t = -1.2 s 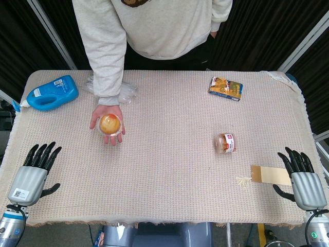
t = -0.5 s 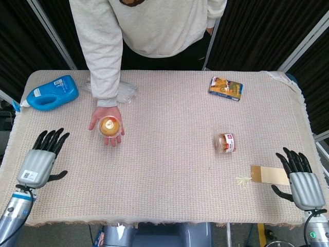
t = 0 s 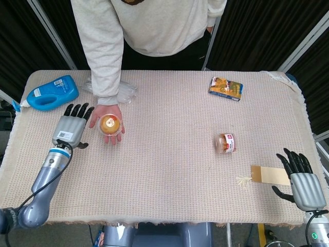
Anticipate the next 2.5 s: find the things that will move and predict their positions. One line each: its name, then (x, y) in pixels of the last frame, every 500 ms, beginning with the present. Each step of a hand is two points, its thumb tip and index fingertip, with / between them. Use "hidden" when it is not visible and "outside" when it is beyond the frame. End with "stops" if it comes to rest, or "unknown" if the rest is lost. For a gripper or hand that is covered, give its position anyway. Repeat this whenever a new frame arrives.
clear cup of orange jelly: (110, 125) hidden hidden (99, 150) (93, 161) (92, 170)
left robot hand: (88, 145)/(94, 107) (117, 135)/(121, 109) (120, 127)/(122, 111) (111, 144)/(114, 129) (100, 163)/(103, 149) (100, 165)/(102, 150)

